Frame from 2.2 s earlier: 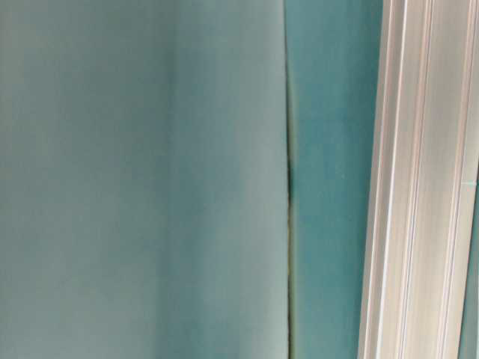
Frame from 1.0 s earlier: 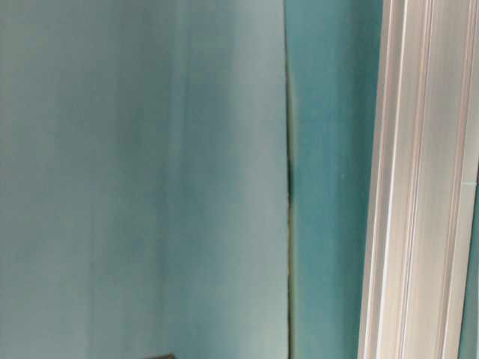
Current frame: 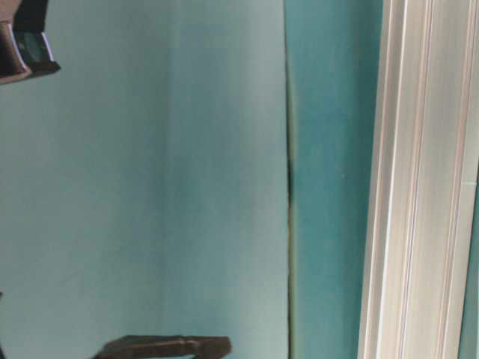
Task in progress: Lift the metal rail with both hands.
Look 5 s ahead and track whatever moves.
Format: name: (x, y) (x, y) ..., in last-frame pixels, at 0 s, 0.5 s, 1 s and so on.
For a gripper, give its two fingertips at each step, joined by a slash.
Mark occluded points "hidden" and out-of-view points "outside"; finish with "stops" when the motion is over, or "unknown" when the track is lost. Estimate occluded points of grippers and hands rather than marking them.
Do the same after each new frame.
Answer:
aluminium rail: (423, 181) (423, 181) (423, 181) (423, 181) (423, 181) (423, 181) (418, 181) (350, 181) (166, 183) hidden hidden
left gripper: (229, 346)/(236, 358) (285, 351)/(302, 358) (340, 339)/(373, 358) (376, 335)/(415, 358) (408, 334)/(451, 358) (410, 336)/(451, 358) (405, 339)/(444, 357) (337, 343)/(366, 358) (165, 352)/(178, 358) outside outside
right gripper: outside (296, 0)/(311, 0) (345, 0)/(369, 0) (383, 0)/(414, 0) (415, 0)/(453, 0) (418, 0)/(453, 0) (413, 0)/(446, 0) (393, 0)/(423, 0) outside outside outside

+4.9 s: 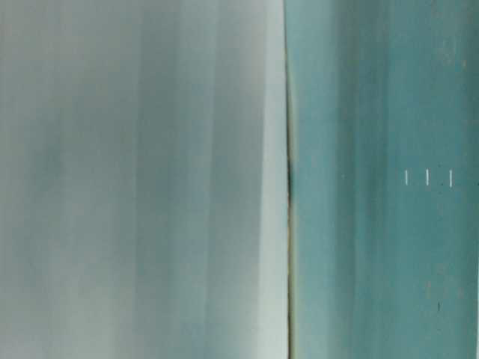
aluminium rail: hidden hidden hidden hidden (168, 172) (274, 179) (346, 182) (405, 182) (423, 184) (427, 184) (427, 184)
left gripper: outside outside outside outside (180, 346)/(198, 358) (281, 348)/(305, 358) (347, 347)/(376, 358) (401, 346)/(434, 358) (418, 345)/(454, 358) (421, 344)/(460, 358) (421, 343)/(461, 358)
right gripper: outside outside outside outside outside (299, 0)/(326, 0) (344, 0)/(373, 0) (397, 0)/(430, 0) (418, 0)/(452, 0) (424, 0)/(458, 0) (424, 0)/(458, 0)

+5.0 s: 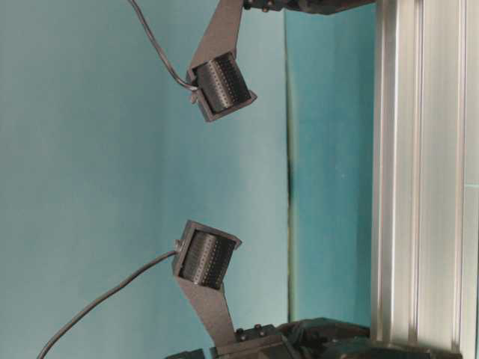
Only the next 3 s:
left gripper: (421, 343)/(461, 358) (425, 335)/(467, 358) (382, 350)/(416, 358) (282, 354)/(297, 358) (181, 358)/(177, 358) (62, 356)/(56, 358) outside
right gripper: (424, 0)/(458, 0) (428, 0)/(462, 0) (397, 4)/(423, 0) (286, 24)/(298, 9) (174, 44)/(172, 18) (60, 21)/(52, 13) outside

